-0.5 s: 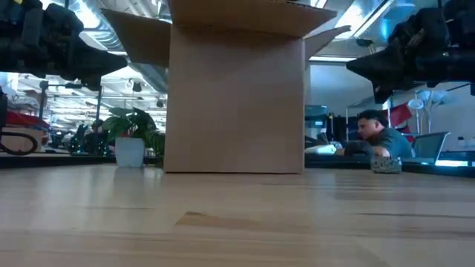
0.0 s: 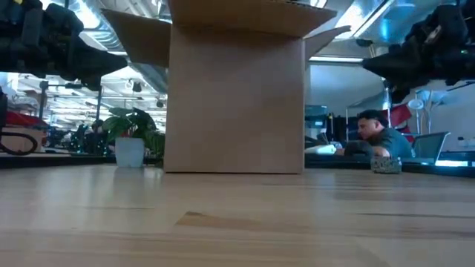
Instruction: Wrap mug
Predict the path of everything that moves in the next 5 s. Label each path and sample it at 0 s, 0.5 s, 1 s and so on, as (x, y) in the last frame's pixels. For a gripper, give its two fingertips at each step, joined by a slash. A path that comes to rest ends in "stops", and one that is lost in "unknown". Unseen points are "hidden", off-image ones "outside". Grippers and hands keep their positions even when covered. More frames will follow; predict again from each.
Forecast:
right gripper: (361, 65)/(363, 62) (363, 68)/(364, 65) (364, 72)/(365, 68) stops

